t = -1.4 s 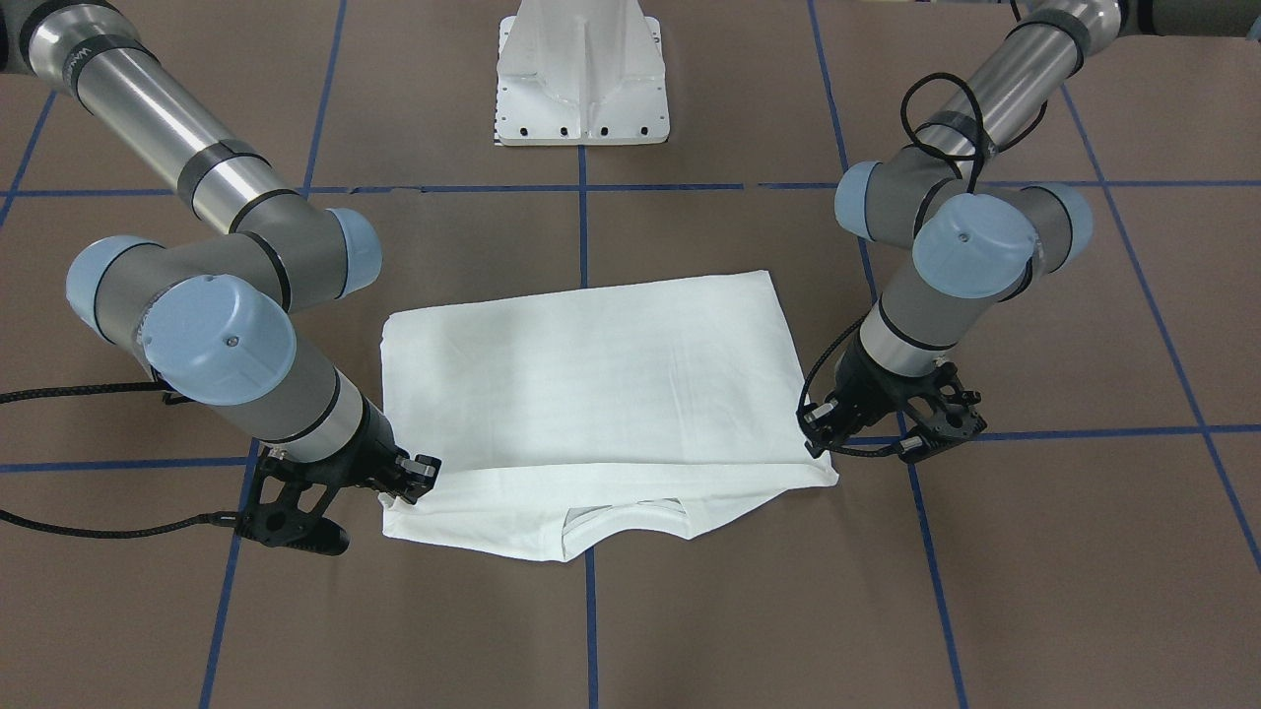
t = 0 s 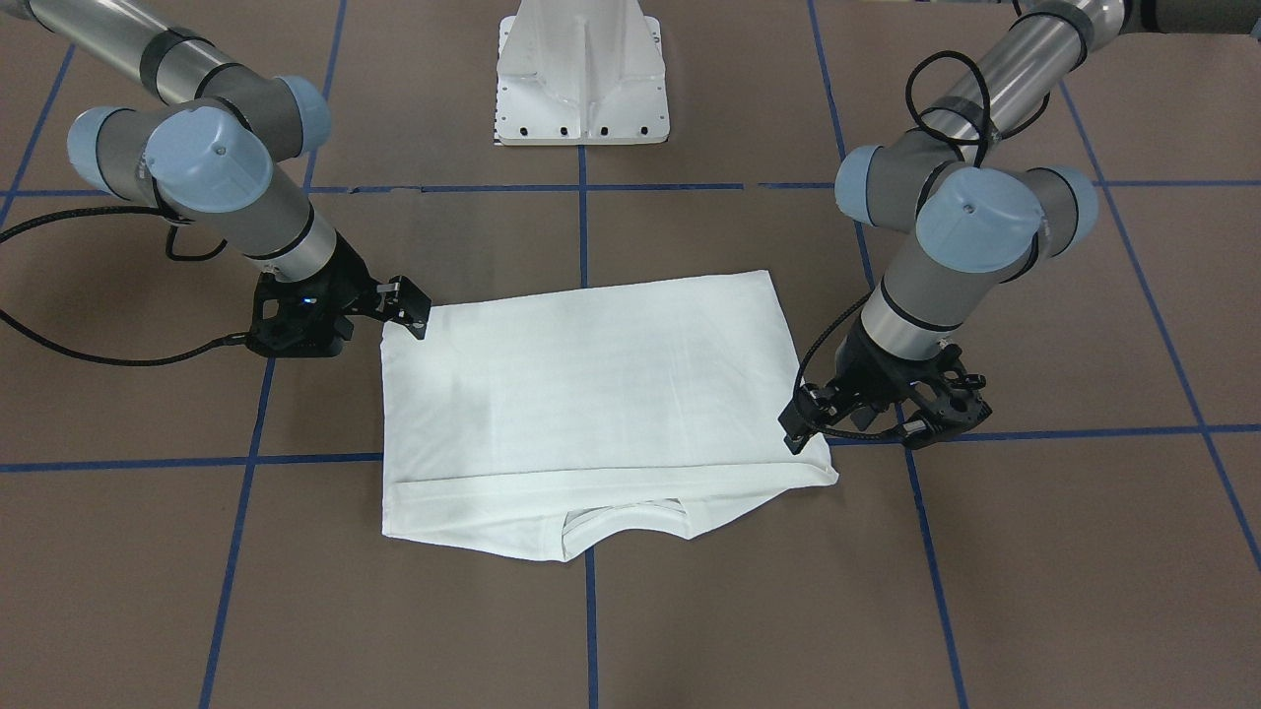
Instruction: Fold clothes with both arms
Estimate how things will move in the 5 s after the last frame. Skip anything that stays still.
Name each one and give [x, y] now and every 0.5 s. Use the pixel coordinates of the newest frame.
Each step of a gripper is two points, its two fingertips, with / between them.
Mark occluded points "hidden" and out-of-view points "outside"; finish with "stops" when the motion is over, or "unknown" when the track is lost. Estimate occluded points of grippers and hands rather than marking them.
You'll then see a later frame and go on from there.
white folded T-shirt: [597, 408] [597, 408] [597, 408] [597, 408] [523, 368] [449, 327] [414, 276] [394, 230] stops
robot's left gripper: [854, 427]/[792, 447] [850, 421]/[788, 441] [851, 419]/[789, 439] [850, 420]/[788, 439] [846, 419]/[783, 437] [845, 416]/[782, 434] [845, 413]/[781, 430] [843, 405]/[779, 420] [827, 396]/[762, 408] [746, 337]/[683, 346] [662, 267]/[604, 276]
robot's right gripper: [422, 333]/[355, 335] [430, 326]/[367, 327] [428, 325]/[384, 326] [405, 326]/[401, 326] [330, 297]/[326, 297] [280, 212]/[276, 212] [307, 118]/[304, 119] [340, 62]/[334, 62] [397, 95]/[347, 103] [384, 156]/[321, 168] [345, 191]/[280, 202]

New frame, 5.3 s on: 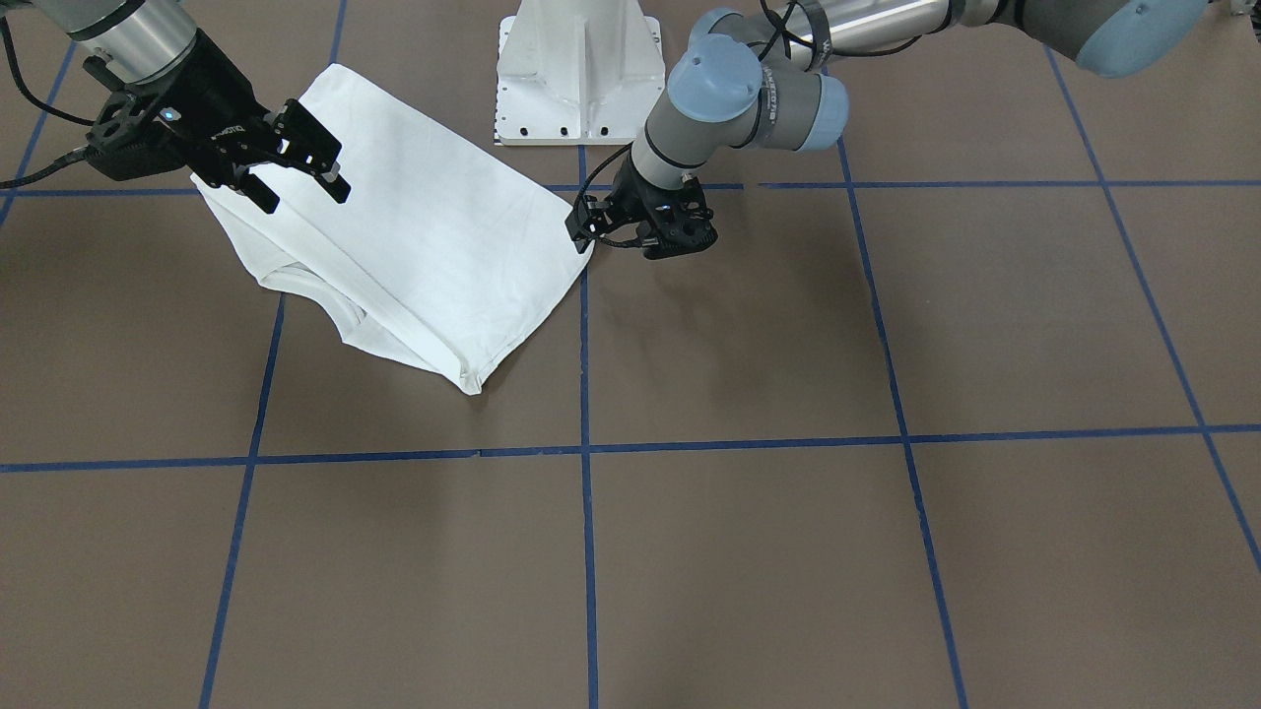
white folded T-shirt: [394, 230] [394, 230] [394, 230] [394, 230] [412, 240] [452, 260] [490, 297] [526, 349] [554, 397] [565, 434] [572, 444]
robot's left gripper: [637, 240]/[580, 249] [621, 222]/[567, 233] [607, 228]/[561, 239] [598, 227]/[563, 236] [581, 227]/[577, 228] [612, 265]/[608, 267] [670, 327]/[666, 328] [722, 394]/[718, 395] [705, 490]/[701, 492] [703, 553]/[699, 554] [703, 581]/[697, 583]
robot's right gripper: [345, 199]/[280, 209] [345, 199]/[280, 210] [344, 201]/[278, 211] [341, 206]/[276, 215] [341, 207]/[276, 216] [341, 211]/[275, 219] [343, 213]/[277, 222] [351, 213]/[285, 222] [356, 212]/[290, 221] [359, 213]/[293, 223] [375, 220]/[308, 230]

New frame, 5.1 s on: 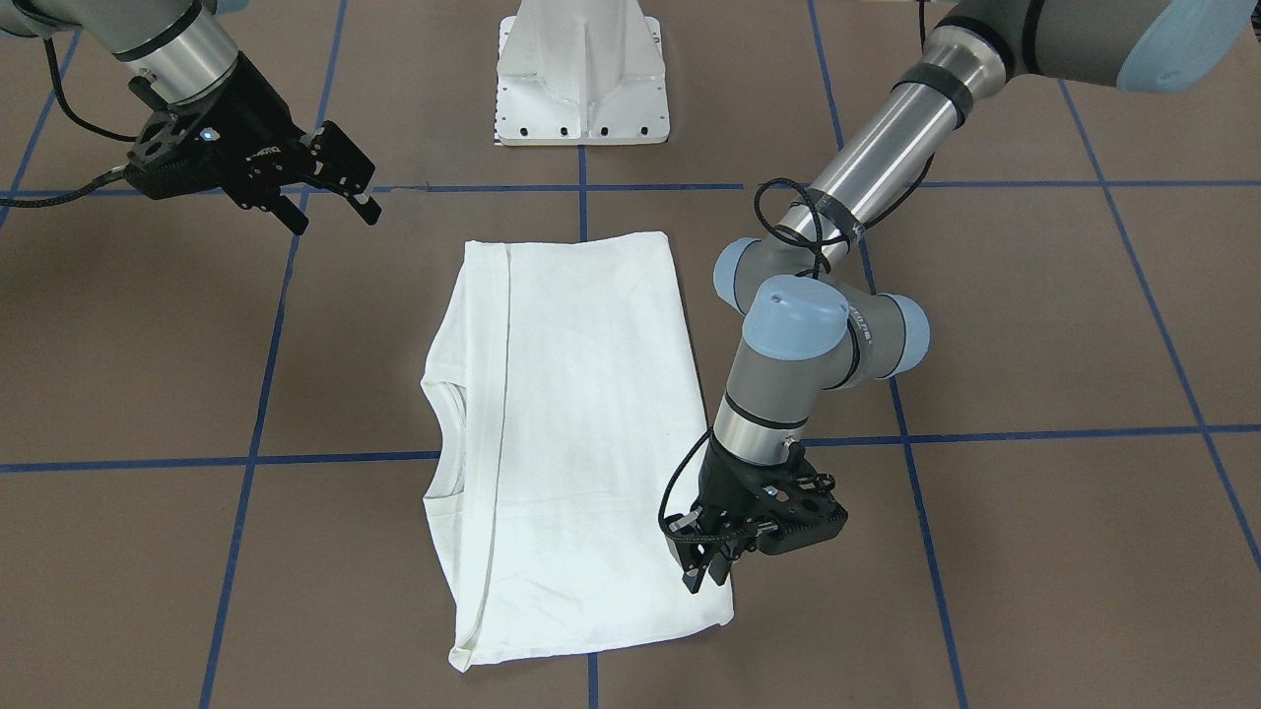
robot's left gripper: [706, 582]/[696, 585] [763, 578]/[695, 594] [848, 467]/[777, 466] [918, 314]/[847, 299] [931, 277]/[862, 259] [933, 277]/[863, 260] [933, 280]/[864, 262] [933, 281]/[863, 264] [932, 282]/[863, 265] [933, 287]/[864, 271] [930, 291]/[862, 275]
robot's right gripper: [376, 221]/[309, 231] [398, 266]/[329, 272] [434, 367]/[362, 368] [467, 463]/[389, 465] [493, 537]/[412, 540] [484, 577]/[401, 585] [500, 600]/[417, 610] [490, 604]/[408, 615] [485, 604]/[403, 616] [477, 608]/[394, 621] [450, 613]/[366, 631]

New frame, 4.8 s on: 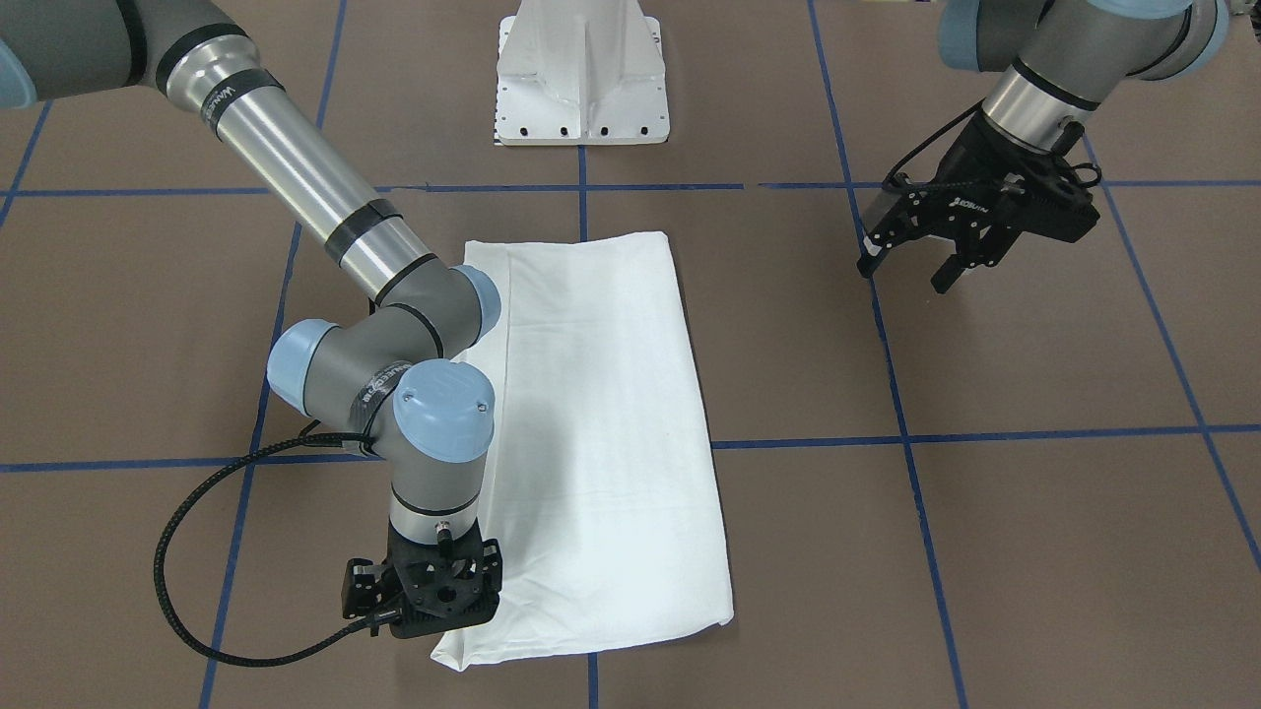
robot's right gripper: [462, 612]/[379, 628] [435, 607]/[351, 627] [435, 602]/[351, 622] [459, 596]/[376, 617] [475, 565]/[394, 587] [475, 536]/[396, 558] [472, 519]/[394, 540] [468, 498]/[392, 516] [461, 483]/[385, 499] [442, 475]/[366, 491] [430, 469]/[354, 485]

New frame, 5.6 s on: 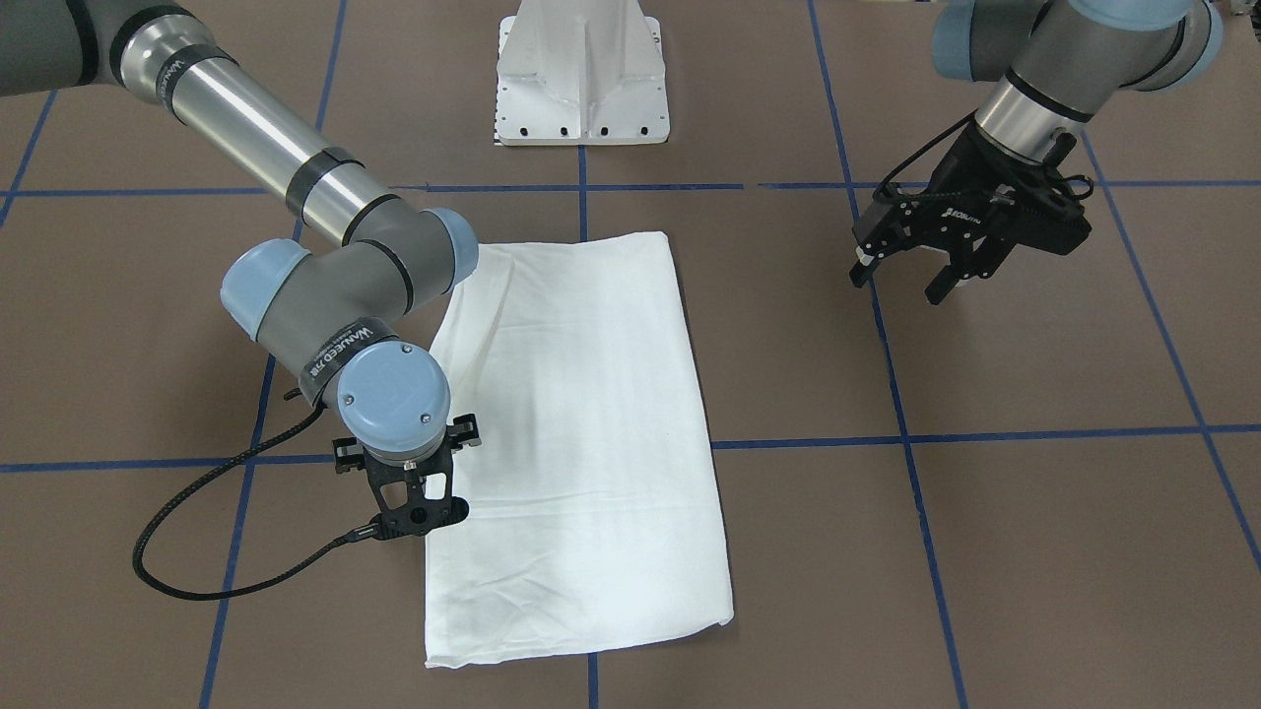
robot's left gripper: [926, 301]/[856, 284] [927, 301]/[857, 284] [925, 300]/[855, 284] [924, 300]/[854, 283] [923, 300]/[853, 283] [924, 301]/[853, 284] [922, 298]/[852, 281] [859, 264]/[798, 257] [710, 231]/[656, 237] [677, 245]/[625, 258] [666, 235]/[619, 245]
robot's right gripper: [449, 446]/[373, 462] [459, 429]/[385, 442] [462, 399]/[389, 410] [467, 384]/[396, 394] [436, 359]/[365, 370] [427, 339]/[356, 349] [441, 306]/[368, 320] [457, 272]/[382, 283] [463, 246]/[387, 252] [465, 236]/[388, 243] [468, 234]/[392, 241]

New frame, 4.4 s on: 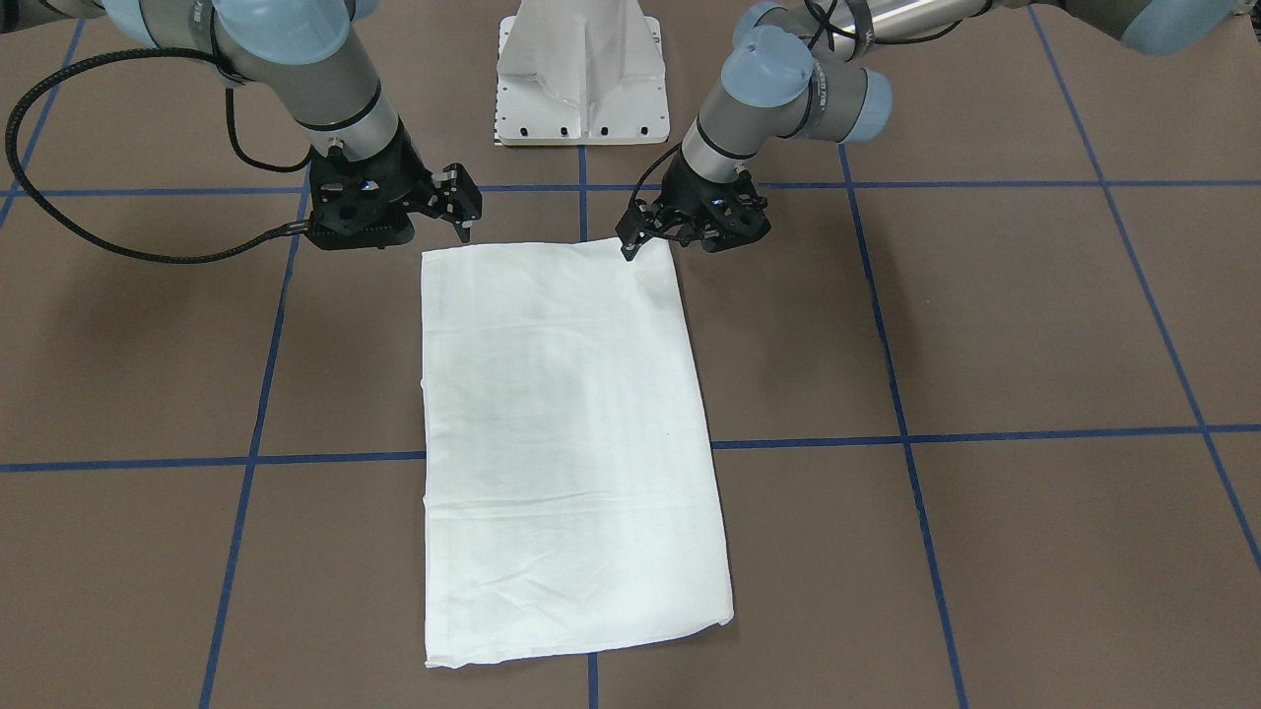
robot's left gripper: [677, 244]/[625, 256] [668, 238]/[620, 249] [659, 233]/[619, 241] [660, 237]/[625, 245] [671, 235]/[624, 246] [673, 239]/[627, 250] [661, 247]/[634, 253] [654, 249]/[637, 253] [648, 252]/[645, 253] [643, 244]/[640, 245] [641, 239]/[638, 240]
robot's right gripper: [464, 237]/[388, 243] [467, 235]/[391, 242] [470, 234]/[394, 240] [469, 235]/[393, 240] [471, 235]/[396, 240] [472, 236]/[397, 240] [472, 236]/[397, 240] [470, 238]/[395, 241] [475, 239]/[401, 241] [492, 237]/[422, 231] [517, 278]/[458, 258]

